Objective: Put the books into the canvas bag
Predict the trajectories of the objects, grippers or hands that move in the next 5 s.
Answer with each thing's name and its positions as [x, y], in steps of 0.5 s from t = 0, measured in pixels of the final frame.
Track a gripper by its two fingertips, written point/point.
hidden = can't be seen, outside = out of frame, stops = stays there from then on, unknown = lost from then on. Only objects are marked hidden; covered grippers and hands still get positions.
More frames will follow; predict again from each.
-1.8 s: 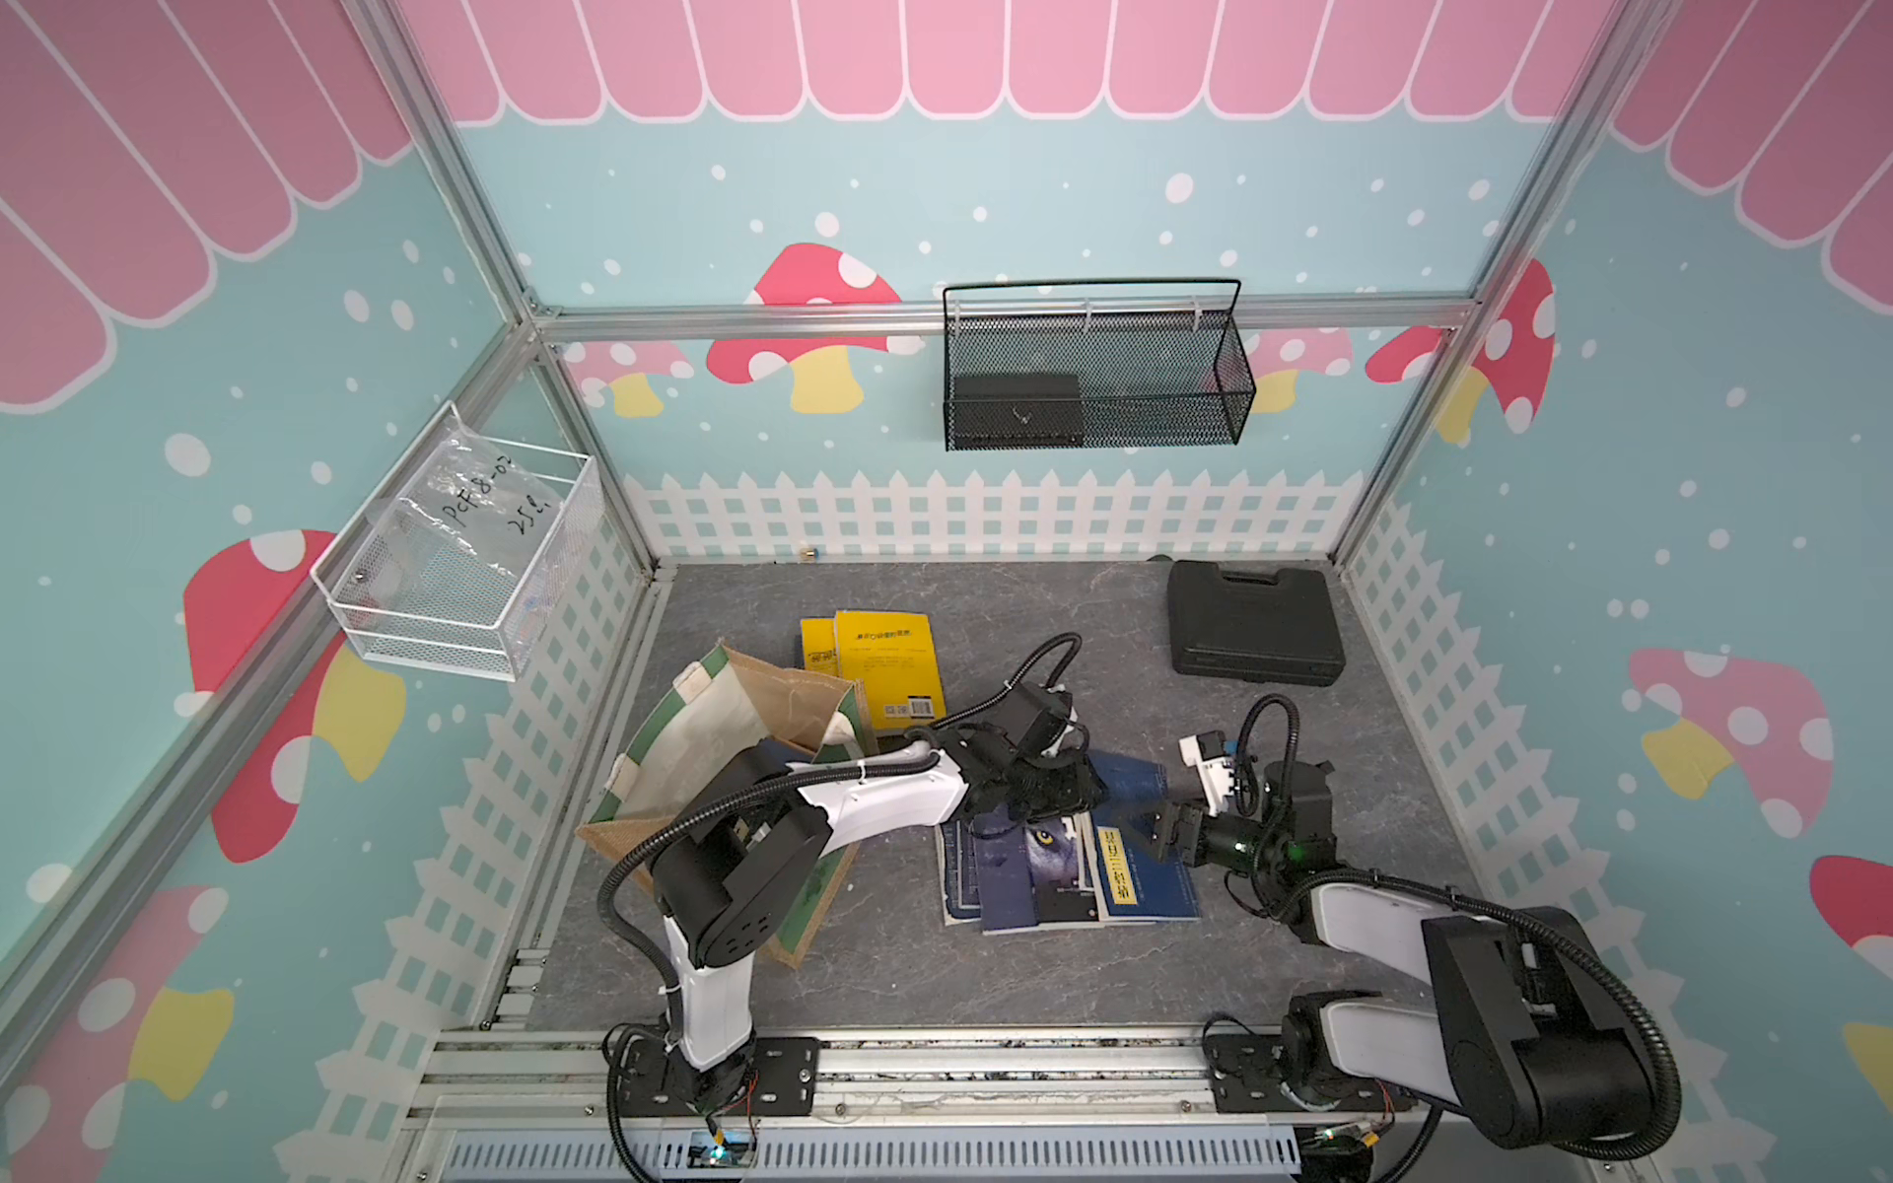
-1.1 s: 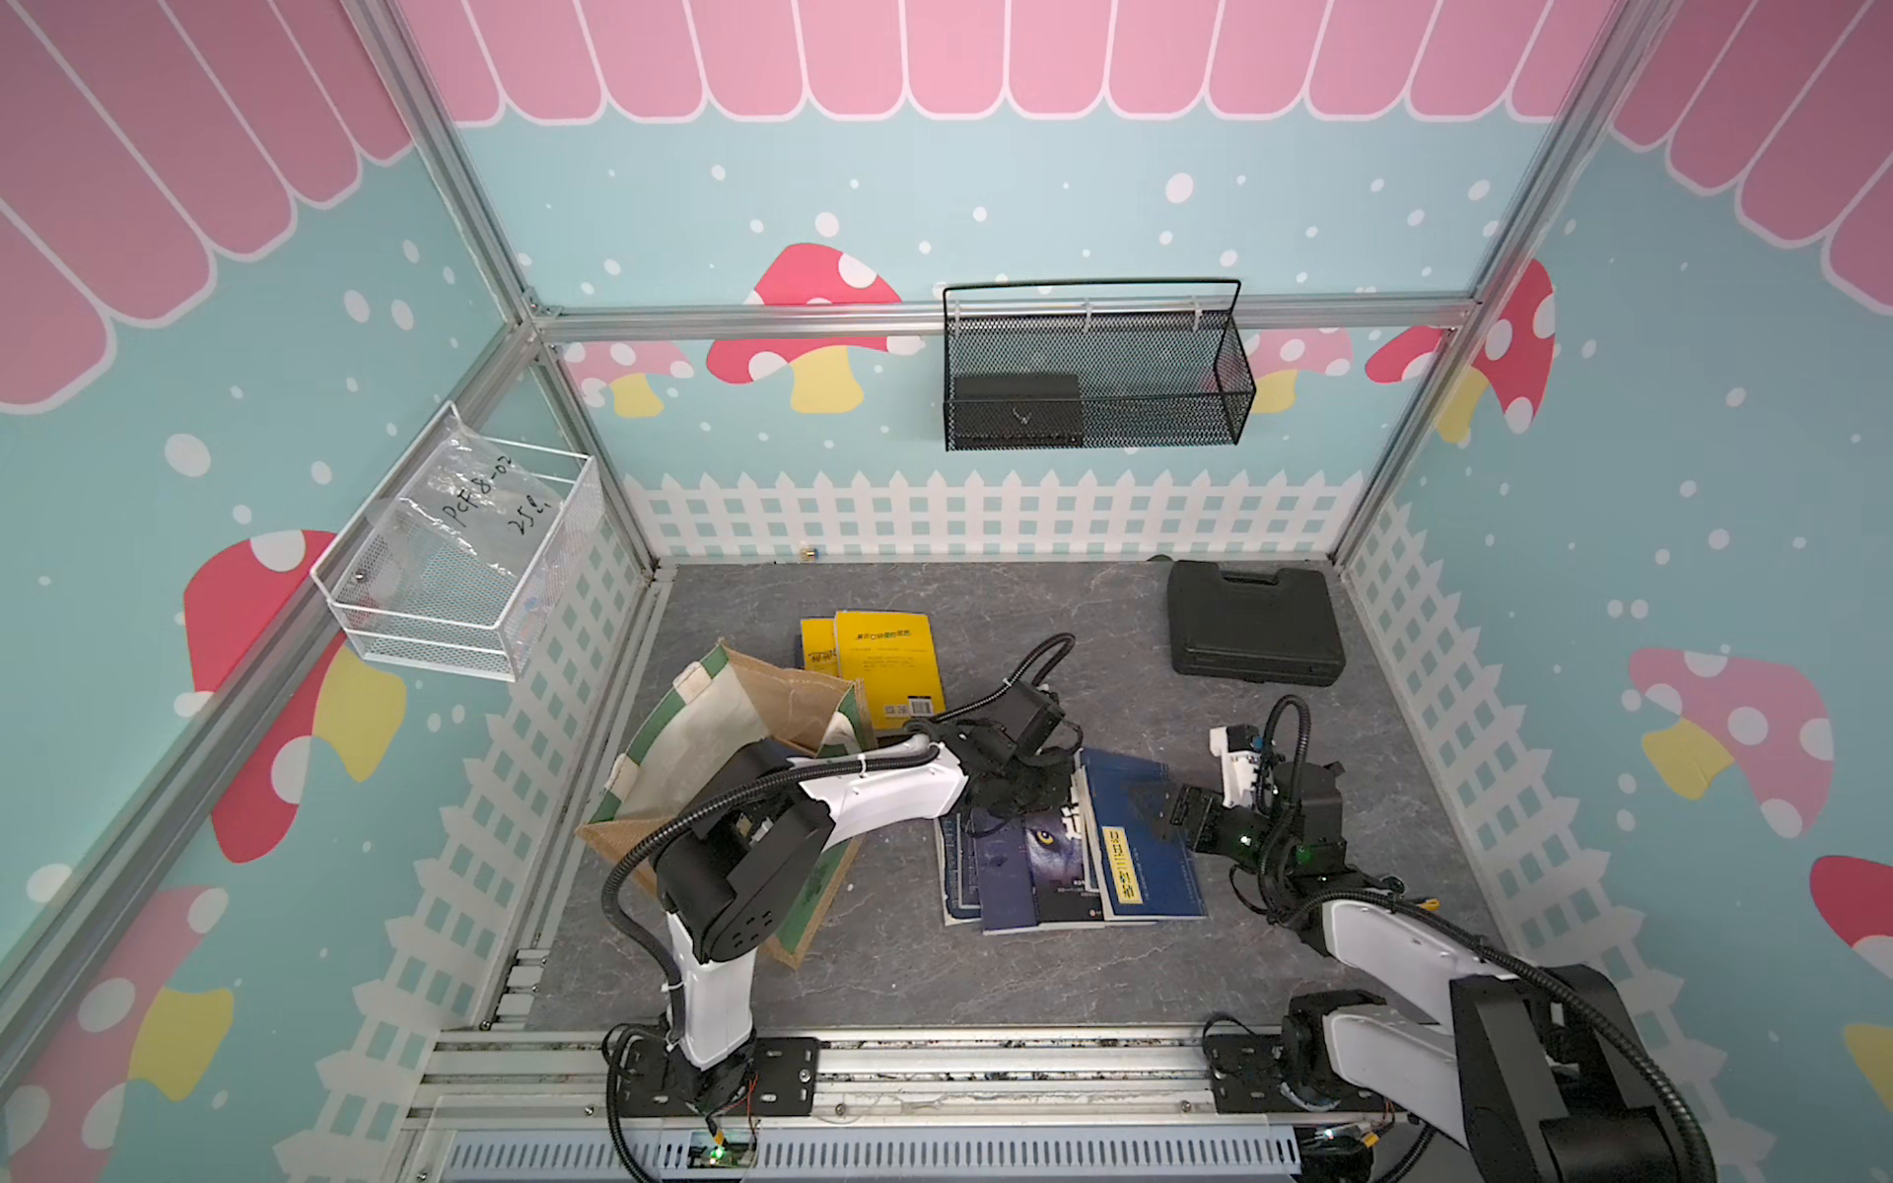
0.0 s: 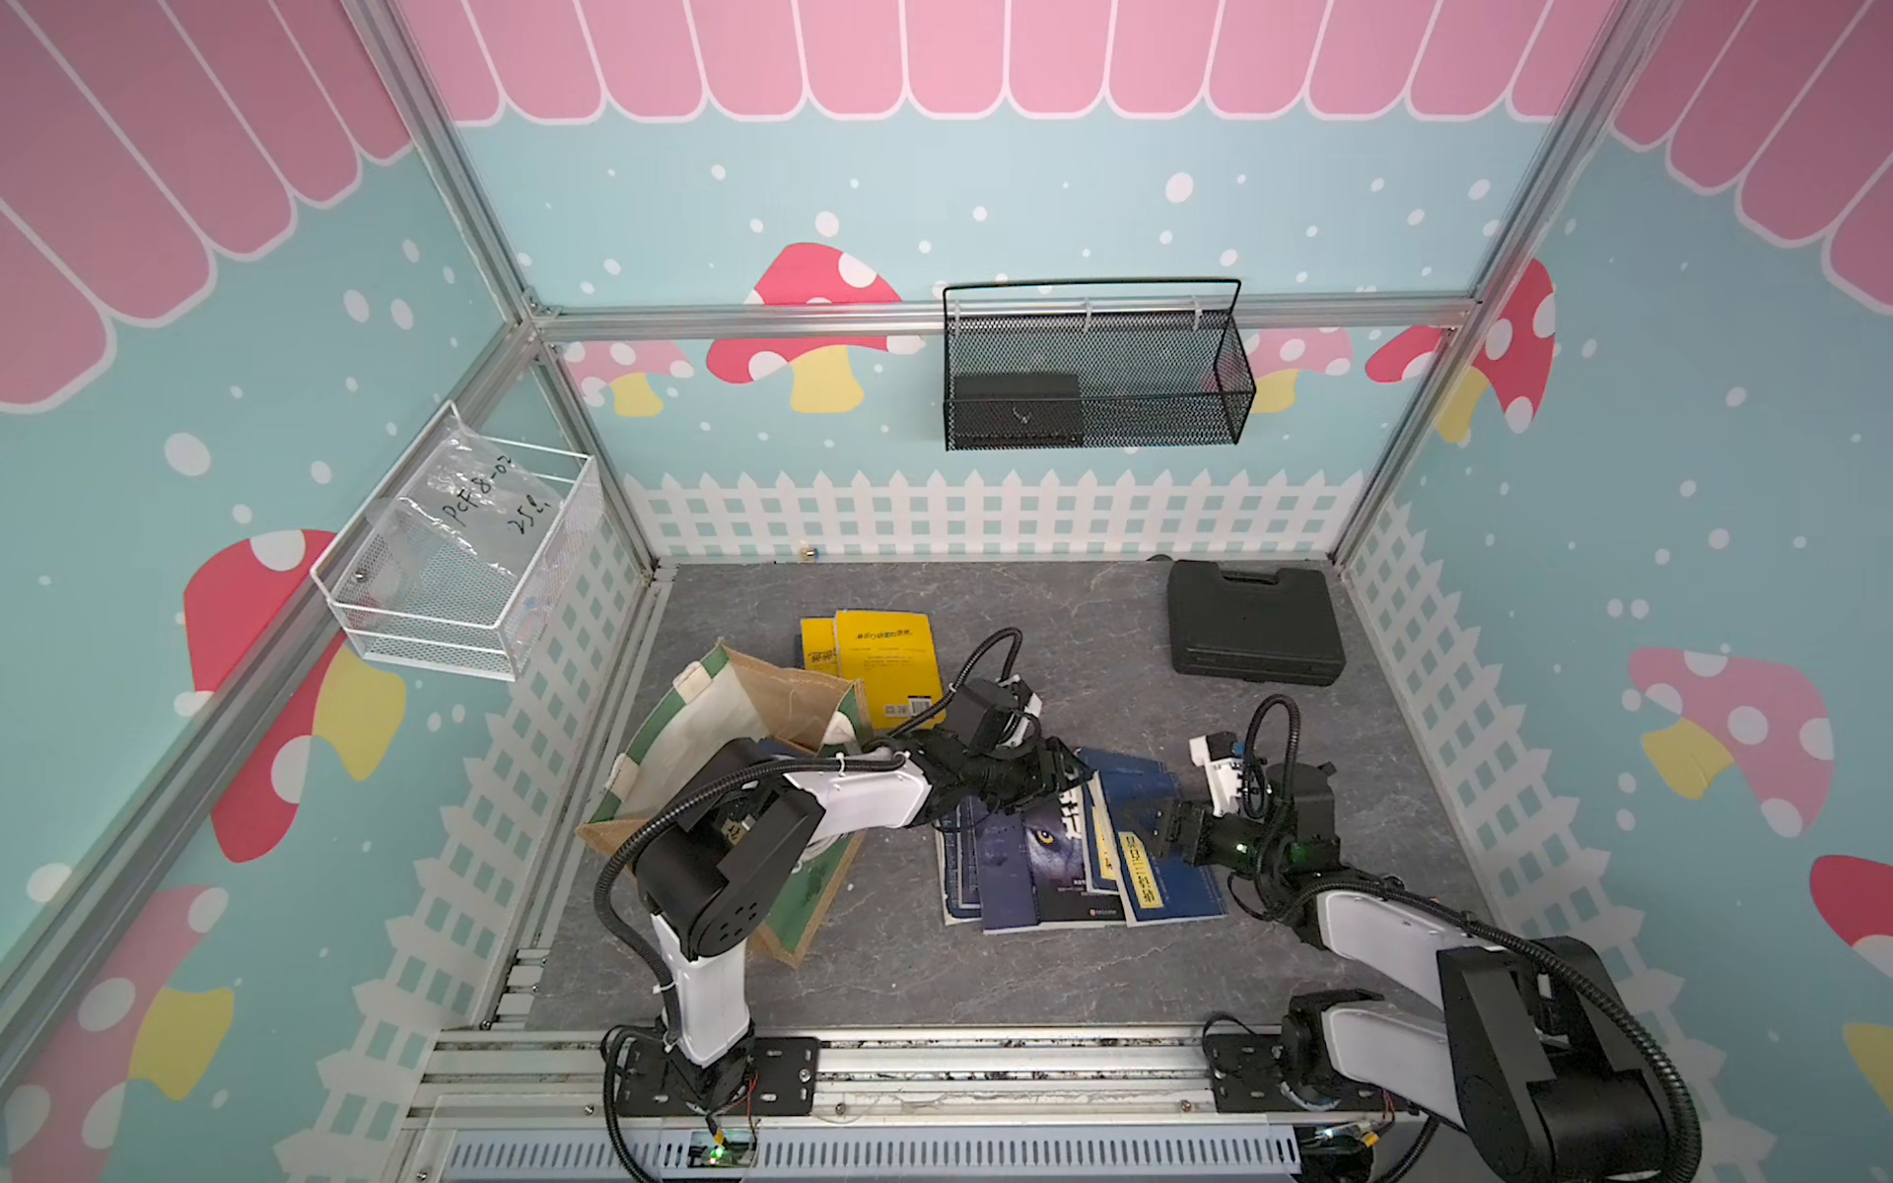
blue book with yellow title label: [1156, 837] [1154, 837] [1144, 842] [1142, 843] [1135, 843] [1120, 841] [1106, 837] [1094, 831] [1068, 835] [1040, 795] [926, 713]
robot's left gripper: [1057, 790]/[1090, 775] [1061, 794]/[1096, 779] [1064, 796]/[1099, 782] [1073, 803]/[1097, 794] [1078, 802]/[1080, 801] [1076, 777]/[1079, 777] [1063, 774]/[1065, 775] [1040, 762]/[1080, 778] [1005, 754]/[1049, 794] [1021, 796]/[1024, 799] [903, 684]/[909, 686]
robot's right gripper: [1118, 810]/[1155, 812] [1146, 793]/[1199, 807] [1122, 802]/[1162, 804] [1111, 808]/[1148, 807] [1096, 808]/[1129, 804] [1110, 798]/[1143, 787] [1112, 828]/[1123, 817] [1109, 816]/[1108, 812] [1073, 825]/[1072, 821] [1067, 819]/[1057, 800] [1065, 813]/[1057, 779]

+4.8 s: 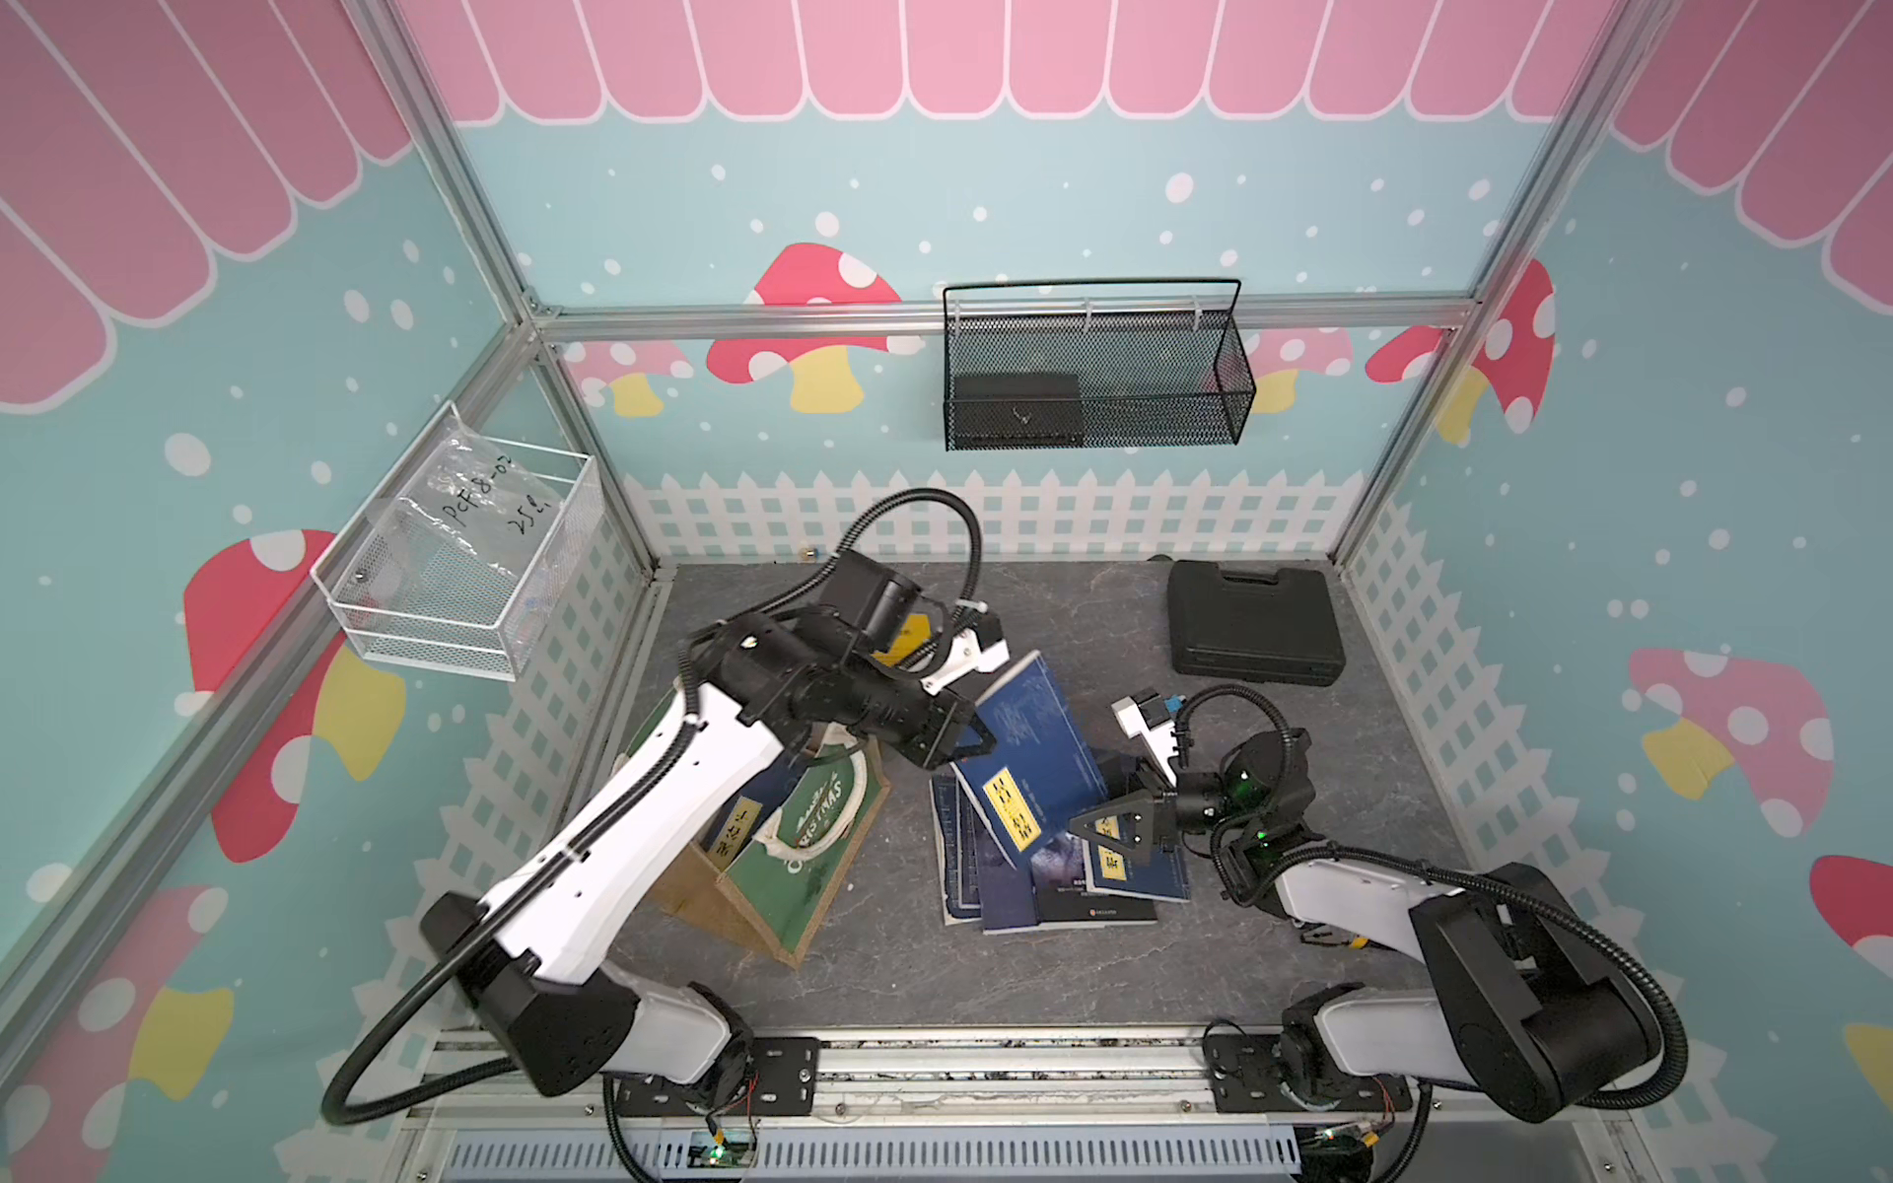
blue book with yellow title label: [1023, 757] [781, 648] [695, 701] [737, 739] [742, 762] [748, 784] [757, 799] hidden [757, 799] stops
blue book with yellow title label: [1130, 825] [1130, 825] [1130, 825] [1130, 825] [1130, 825] [1130, 825] [1130, 825] [1130, 825] [1128, 825] [1097, 819] [1087, 809]
robot's left gripper: [984, 742]/[989, 745] [753, 678]/[759, 675] [684, 722]/[689, 717] [726, 742]/[730, 737] [741, 755]/[745, 749] [732, 765]/[751, 729] [712, 749]/[759, 676] [929, 693]/[1004, 677] [1015, 777]/[1088, 775] [1026, 804]/[1095, 796] [1028, 791]/[1086, 774]
robot's right gripper: [1069, 821]/[1054, 785] [1060, 809]/[1056, 776] [1058, 811]/[1056, 779] [1059, 811]/[1058, 780] [1059, 813]/[1060, 781] [1059, 814]/[1061, 782] [1061, 806]/[1068, 778] [1137, 761]/[1181, 772] [1138, 807]/[1189, 822] [1086, 828]/[1129, 830] [1075, 822]/[1116, 819]

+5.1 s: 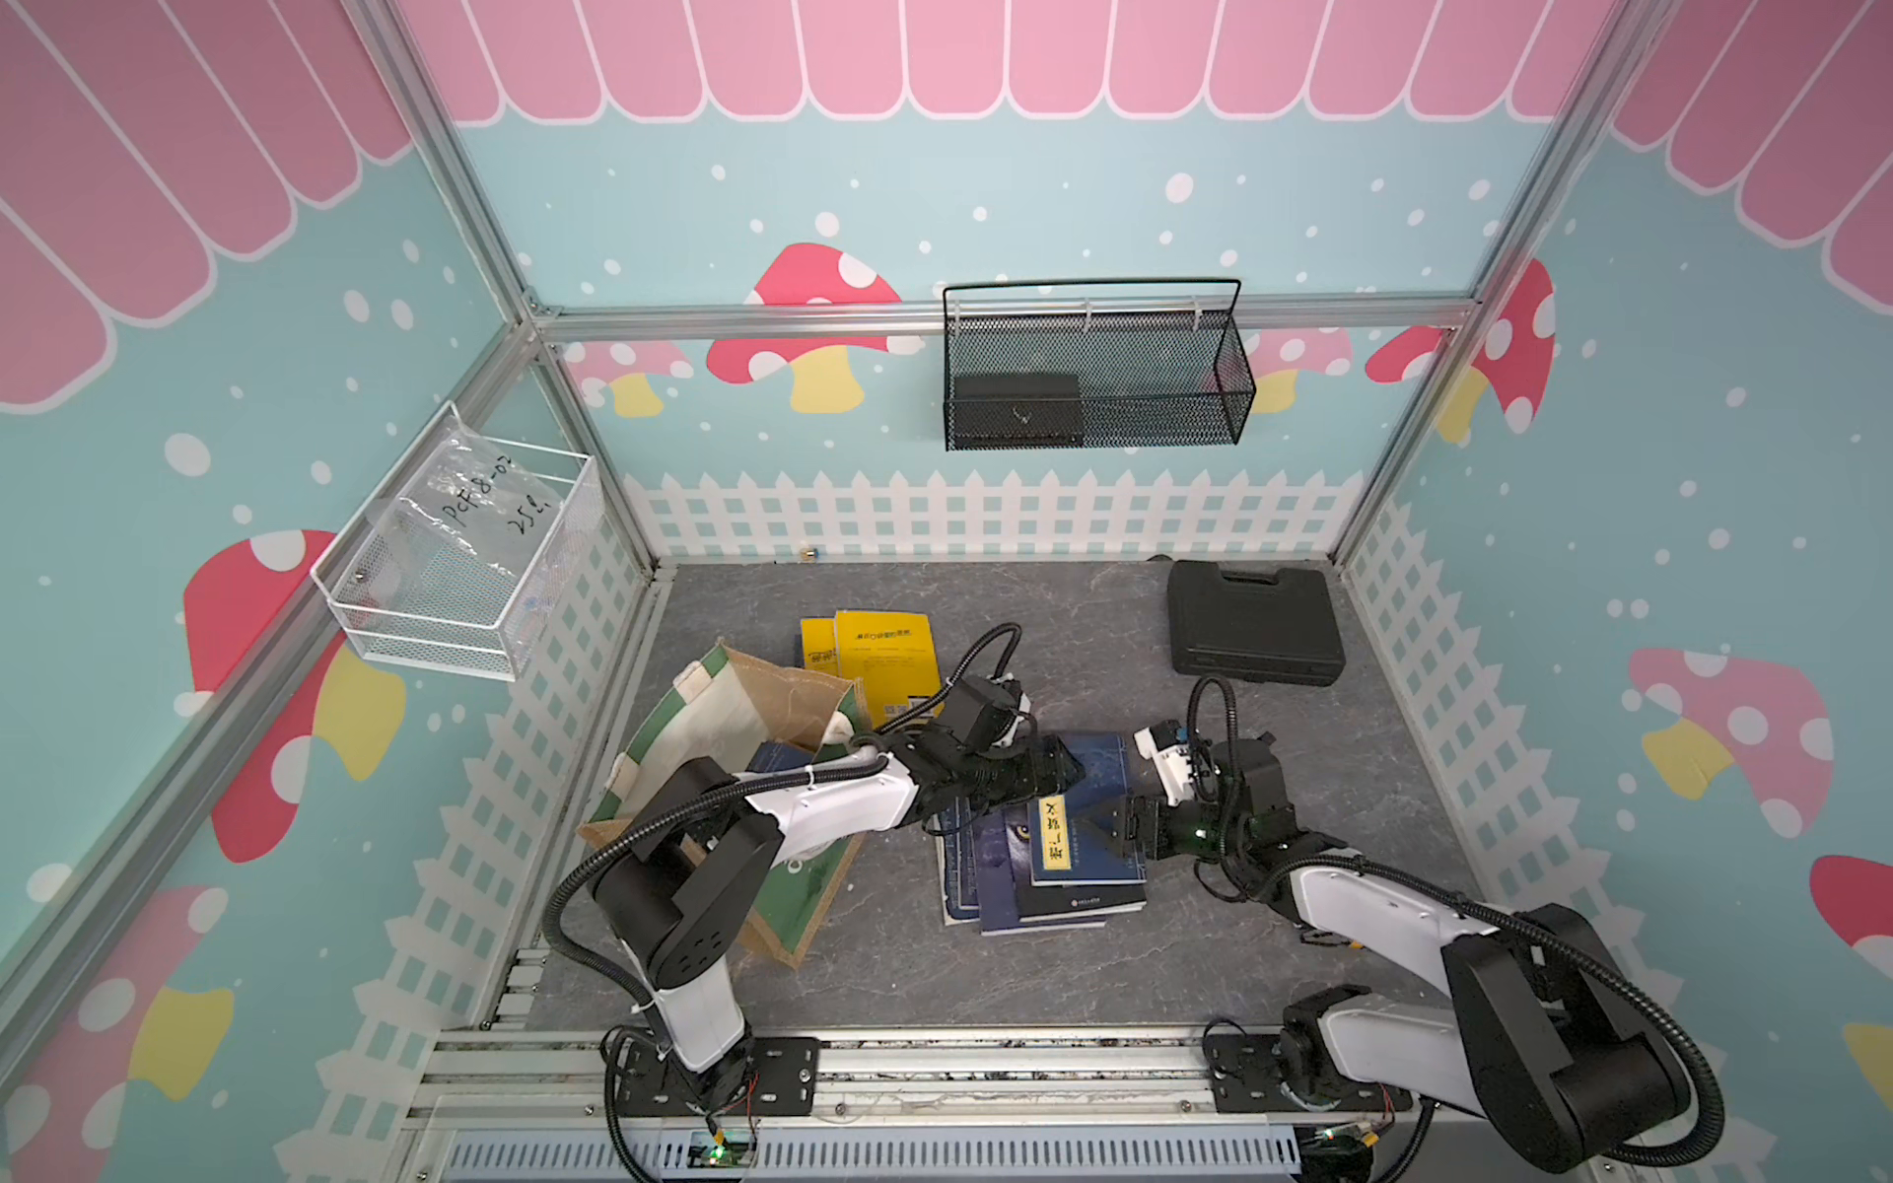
blue book with yellow title label: [1085, 807] [1098, 812] [1112, 816] [1108, 783] [1080, 815] [1029, 778] [973, 719] [870, 727] [766, 736] [734, 747] [741, 766]
robot's left gripper: [1030, 791]/[1083, 774] [1051, 802]/[1074, 794] [1066, 800]/[1093, 788] [1051, 759]/[1095, 756] [988, 712]/[1046, 756] [1029, 780]/[1039, 790] [938, 694]/[943, 696] [691, 648]/[698, 644] [662, 718]/[667, 711] [708, 753]/[711, 747] [729, 752]/[739, 722]
robot's right gripper: [1075, 816]/[1116, 811] [1075, 807]/[1113, 796] [1099, 797]/[1114, 791] [1113, 762]/[1116, 759] [1086, 793]/[1085, 788] [1051, 807]/[1049, 801] [1049, 800]/[1051, 758] [1048, 780]/[1074, 746] stops

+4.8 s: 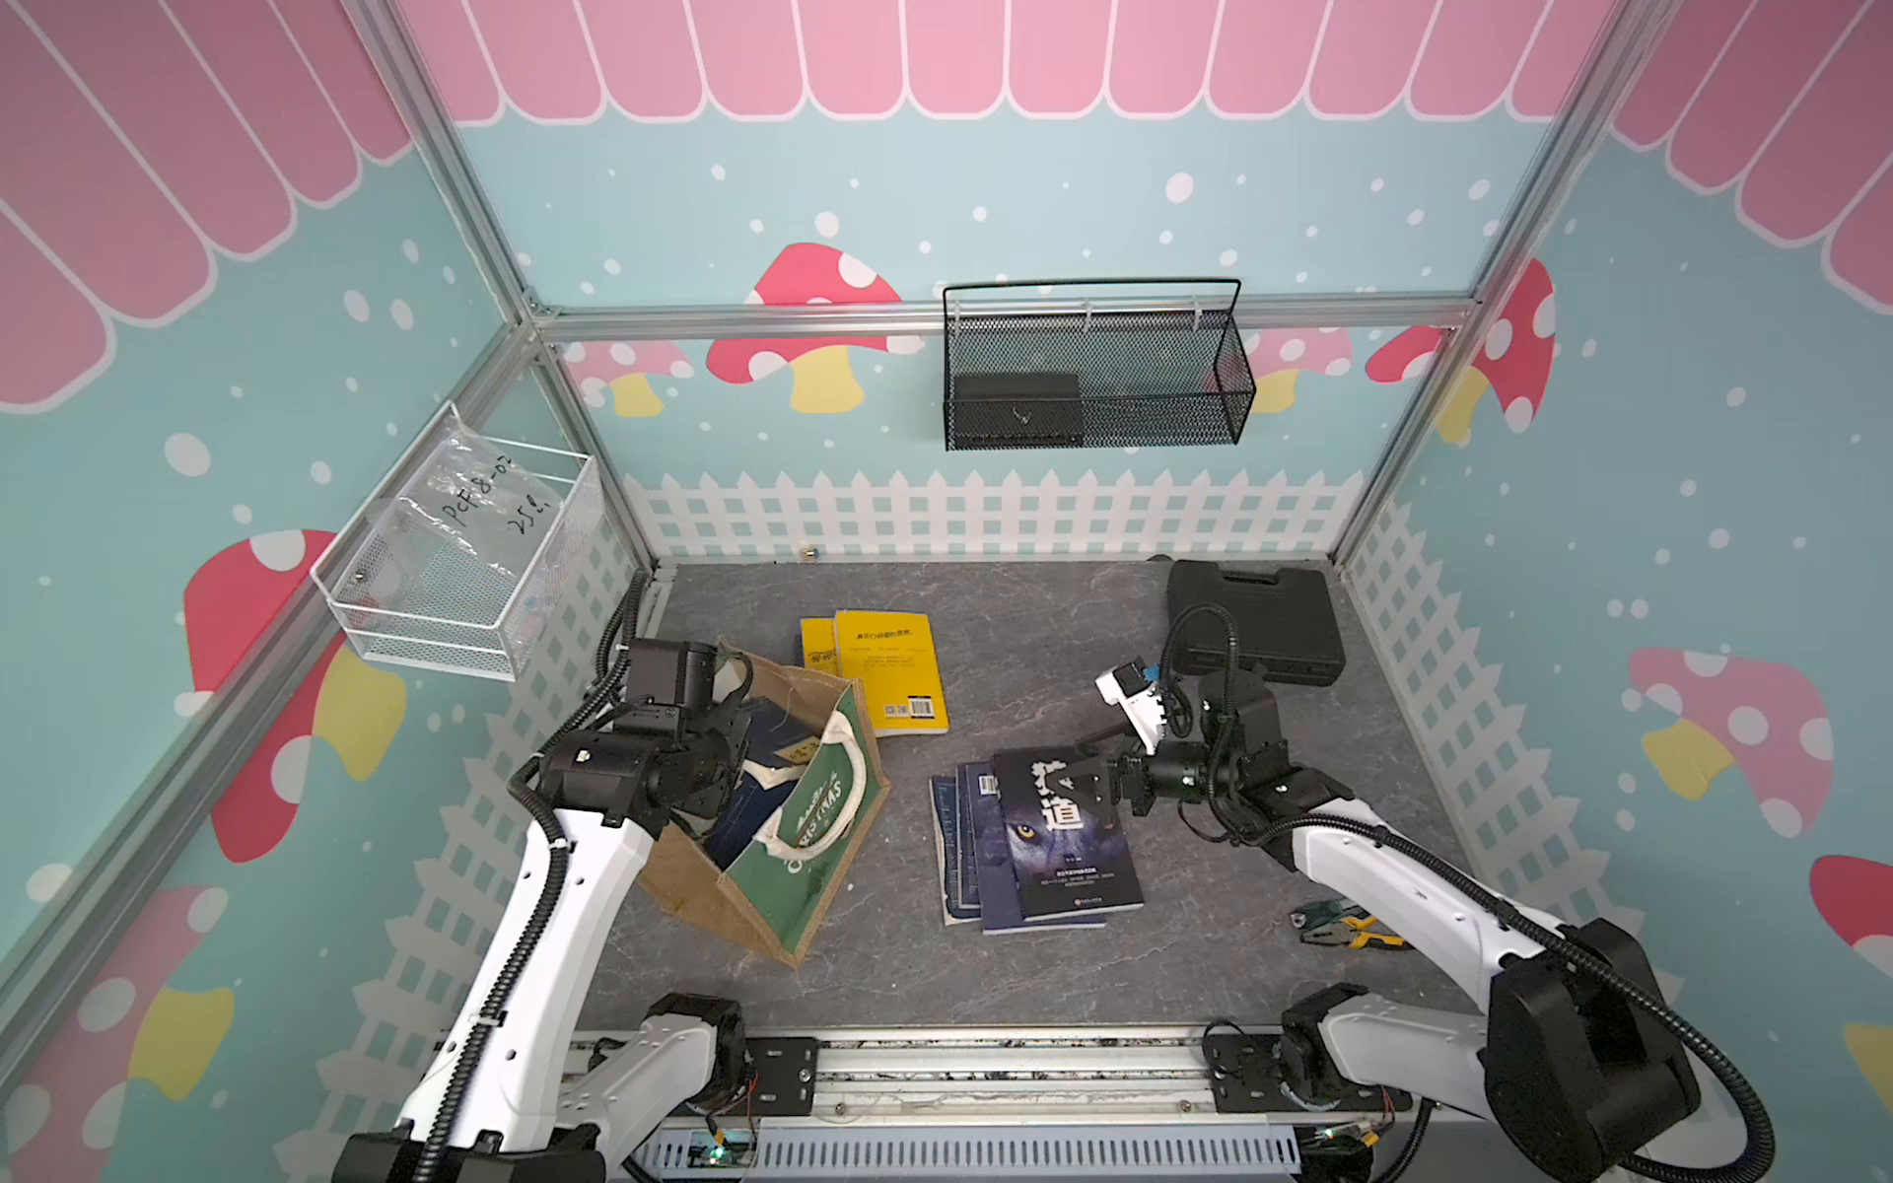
blue book with yellow title label: [742, 754] [739, 784] [751, 799] stops
black book with wolf-eye cover: [1065, 831] [1065, 831] [1065, 831] [1065, 831] [1065, 831] [1068, 831] [1080, 823] [1077, 814] [1055, 826] [1035, 861] [1026, 831]
robot's left gripper: [727, 751]/[730, 744] [722, 755]/[744, 693] [732, 707]/[776, 637] [923, 714]/[997, 692] [997, 787]/[1071, 778] [1008, 815]/[1076, 800] [1032, 808]/[1095, 788] [1009, 755]/[1071, 743] [969, 753]/[1033, 787] [985, 782]/[1029, 823] [1015, 791]/[1023, 798]
robot's right gripper: [1046, 779]/[1074, 748] [1046, 779]/[1074, 748] [1046, 777]/[1077, 748] [1087, 763]/[1129, 761] [1091, 813]/[1135, 814] [1070, 818]/[1107, 814] [1081, 812]/[1098, 805] [1085, 799]/[1088, 797] [1060, 833]/[1056, 825] [1050, 845]/[1045, 837] [1041, 834]/[1030, 813]

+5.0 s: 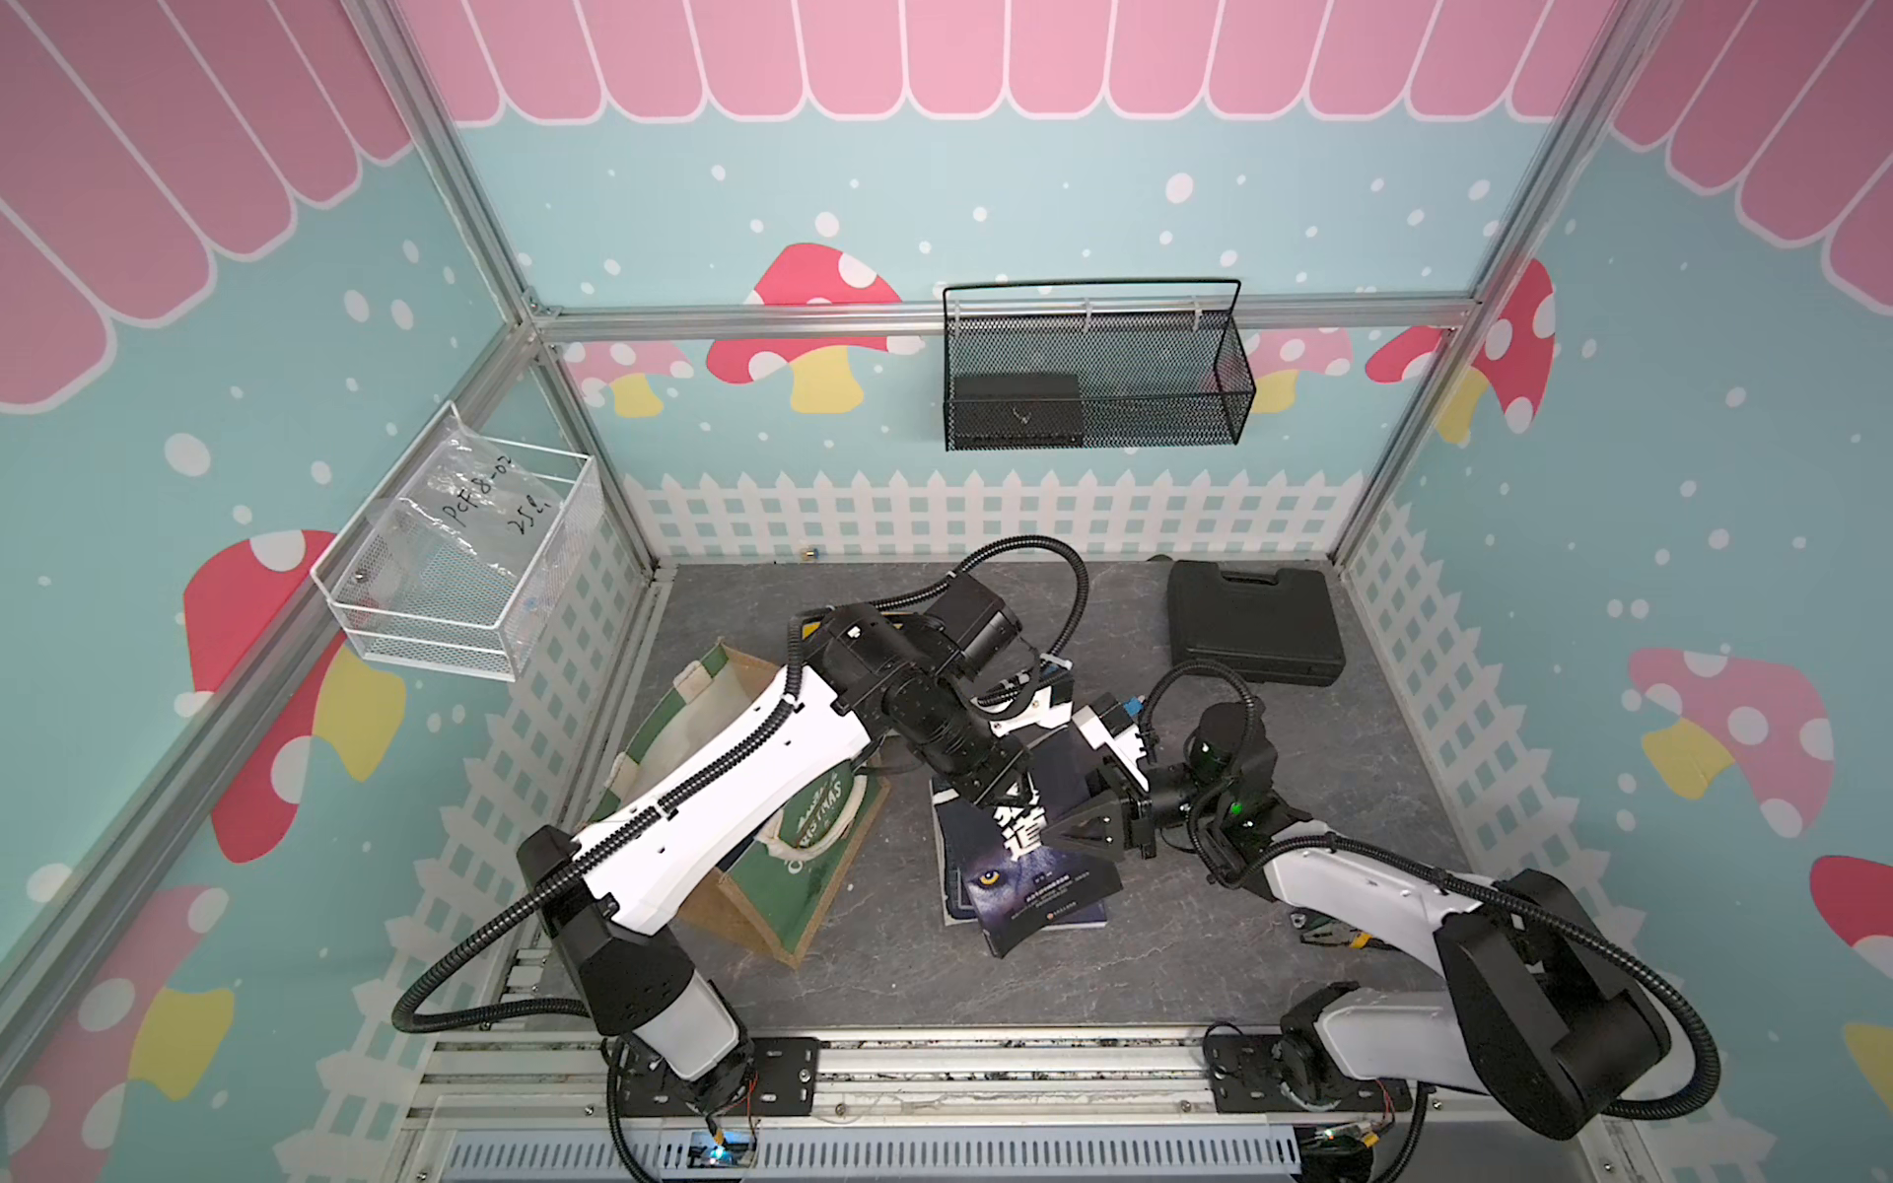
black book with wolf-eye cover: [1026, 831] [913, 744] [777, 717] [701, 710] [729, 760] [737, 775] [739, 787] stops
robot's left gripper: [1015, 791]/[1023, 798] [826, 646]/[837, 646] [609, 664]/[620, 655] [657, 701]/[665, 691] [718, 726]/[725, 716] [737, 754]/[743, 744] [742, 764]/[751, 745] [728, 791]/[767, 714] [708, 769]/[765, 697] [732, 746]/[815, 699] [855, 701]/[942, 682]
robot's right gripper: [1041, 834]/[1030, 812] [1034, 810]/[1036, 772] [1037, 804]/[1043, 770] [1037, 804]/[1043, 771] [1039, 802]/[1045, 769] [1039, 802]/[1045, 770] [1038, 804]/[1045, 774] [1037, 801]/[1046, 772] [1026, 767]/[1049, 747] [1029, 744]/[1065, 729] [1033, 751]/[1075, 741]

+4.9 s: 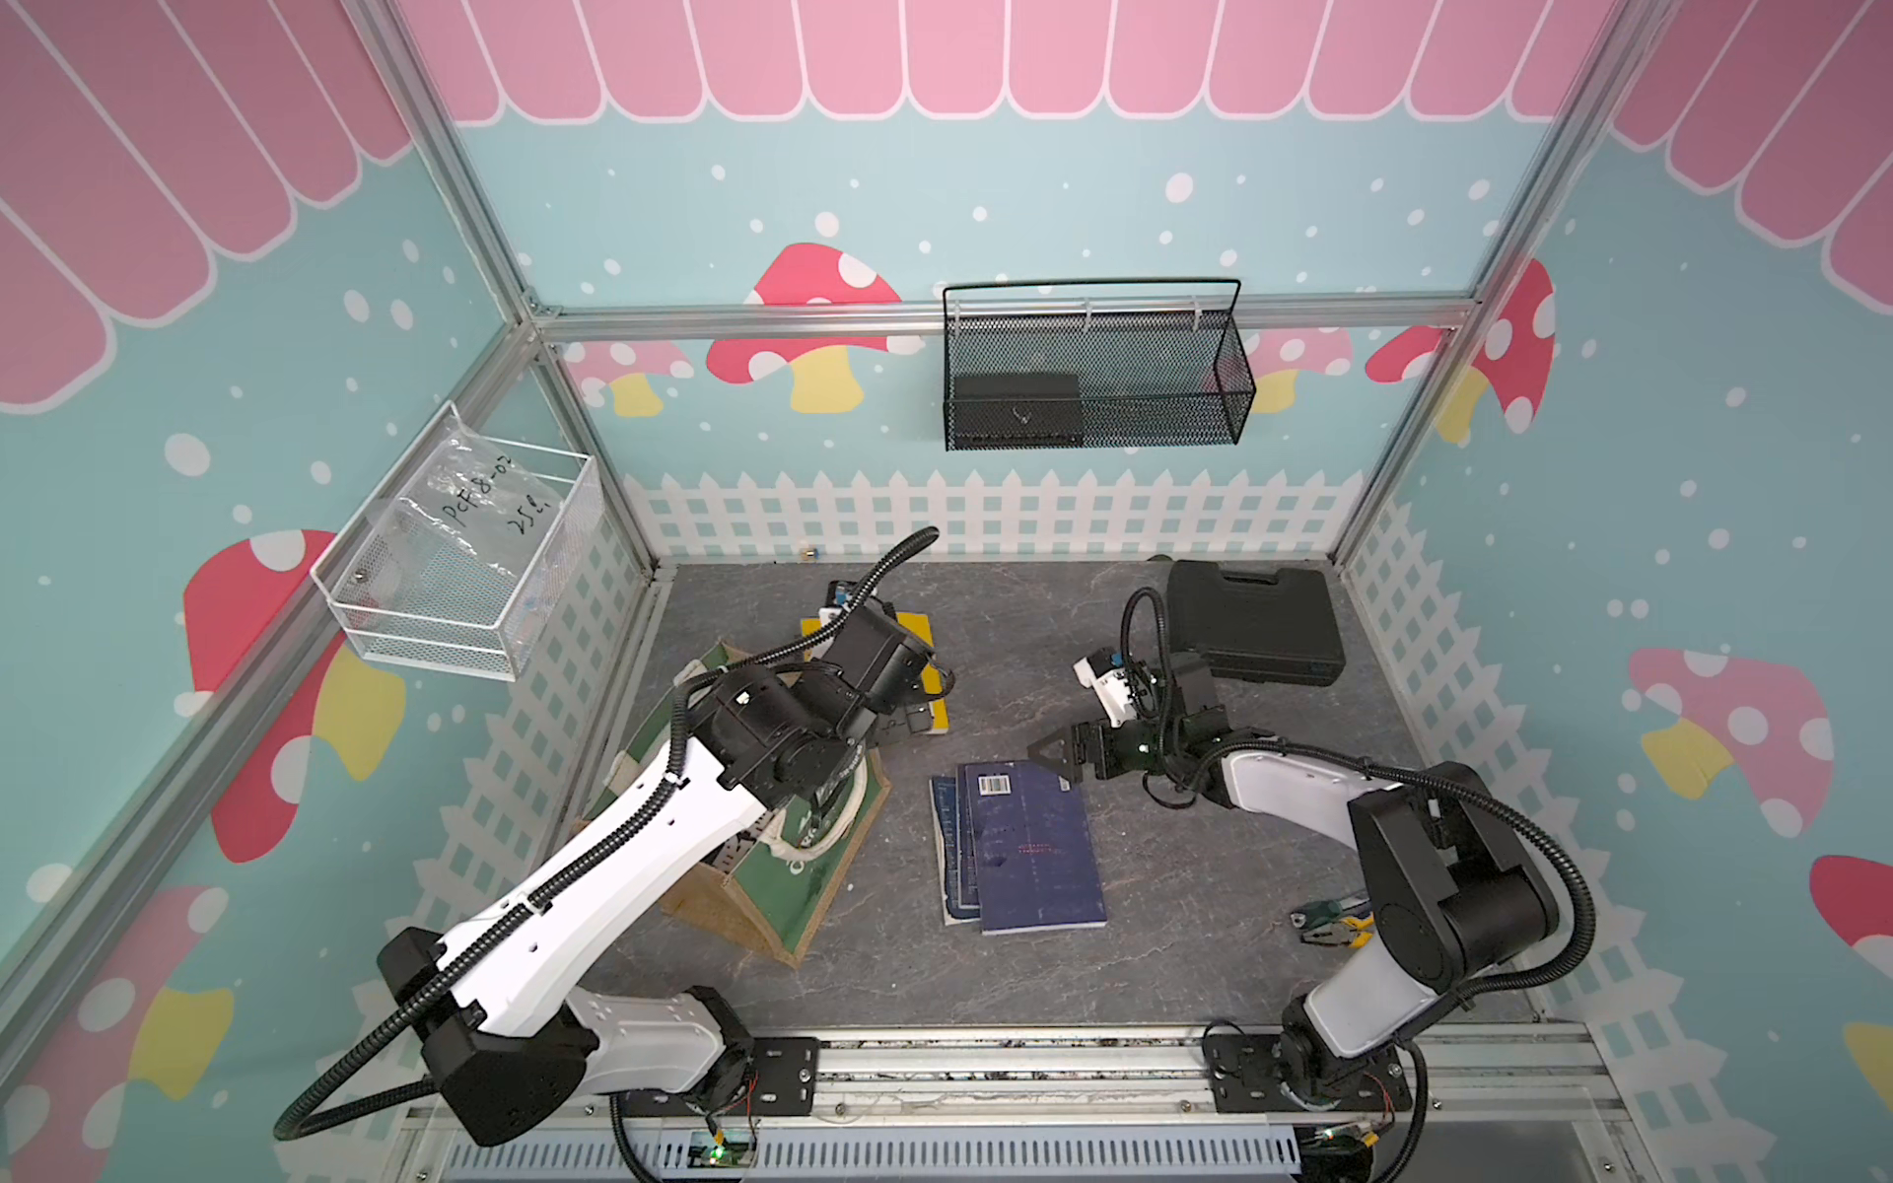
purple-blue book with QR code: [1032, 846] [1032, 846] [1032, 846] [1032, 846] [1032, 846] [1034, 844] [1037, 841] [1040, 838] [1051, 831] stops
robot's left gripper: [817, 709]/[906, 687] [945, 724]/[1022, 714] [974, 766]/[1044, 755] [964, 803]/[1034, 796] [991, 808]/[1060, 796] [969, 822]/[1039, 811] [978, 823]/[1047, 813] [981, 818]/[1047, 805] [1000, 814]/[1064, 804] [1000, 813]/[1064, 806] [1012, 752]/[1074, 756]
robot's right gripper: [1031, 750]/[1071, 740] [1055, 780]/[1103, 773] [1063, 801]/[1110, 792] [1060, 813]/[1105, 799] [1051, 832]/[1092, 818] [1053, 833]/[1093, 820] [1050, 833]/[1090, 819] [1050, 828]/[1085, 817] [1078, 805]/[1099, 802] [1088, 800]/[1094, 799] [1092, 791]/[1095, 789]

